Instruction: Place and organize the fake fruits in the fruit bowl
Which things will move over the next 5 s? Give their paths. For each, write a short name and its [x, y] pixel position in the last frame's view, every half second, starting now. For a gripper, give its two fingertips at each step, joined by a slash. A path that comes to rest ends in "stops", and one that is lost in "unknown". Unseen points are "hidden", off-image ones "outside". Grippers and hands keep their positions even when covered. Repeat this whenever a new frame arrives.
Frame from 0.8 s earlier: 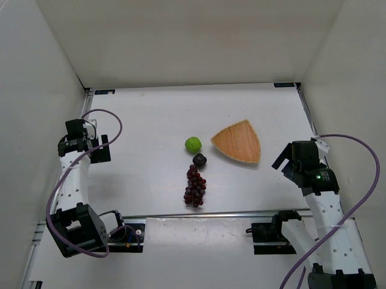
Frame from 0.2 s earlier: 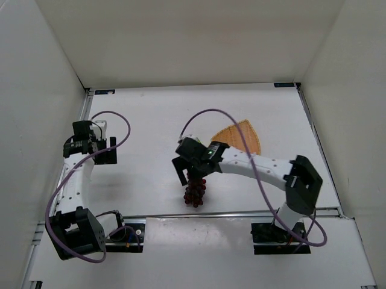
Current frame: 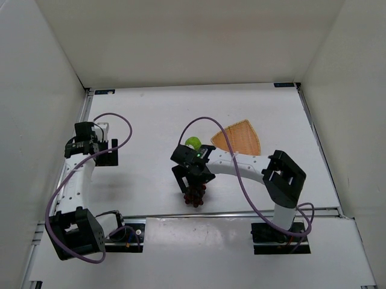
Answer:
bunch of dark red grapes: [195, 187] [192, 189] [221, 159] [242, 140] [245, 139] [245, 139] [245, 139] [245, 139] hidden hidden [247, 138]
robot's left gripper: [94, 163]/[115, 163] [99, 163]/[120, 164] [123, 153]/[141, 161] [176, 126]/[189, 138] [189, 140]/[199, 152] [186, 141]/[194, 151] [211, 111]/[220, 122] [222, 127]/[230, 139] [212, 120]/[223, 135] [162, 101]/[179, 112] [137, 120]/[155, 127]
robot's right gripper: [186, 191]/[204, 182] [191, 189]/[197, 186] [227, 142]/[233, 143] [240, 136]/[258, 139] [247, 120]/[266, 124] [248, 121]/[268, 126] [256, 130]/[276, 137] [265, 125]/[285, 133] [243, 135]/[263, 136] [194, 159]/[210, 149] [191, 161]/[203, 153]

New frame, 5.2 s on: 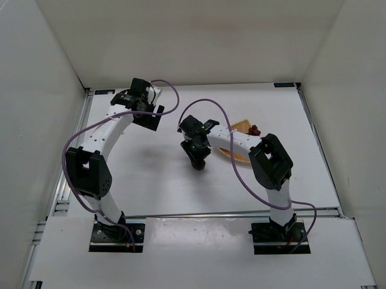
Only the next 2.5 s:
small dark round fruit: [198, 163] [215, 160] [251, 151] stops
robot's left gripper: [136, 122]/[154, 128] [133, 122]/[152, 128] [133, 122]/[151, 128] [125, 123]/[144, 128] [103, 153]/[124, 153] [95, 158]/[115, 156]
robot's right gripper: [194, 164]/[201, 160] [212, 153]/[222, 150] [247, 149]/[257, 151] [249, 140]/[269, 147] [290, 164]/[305, 181] [287, 163]/[302, 180]

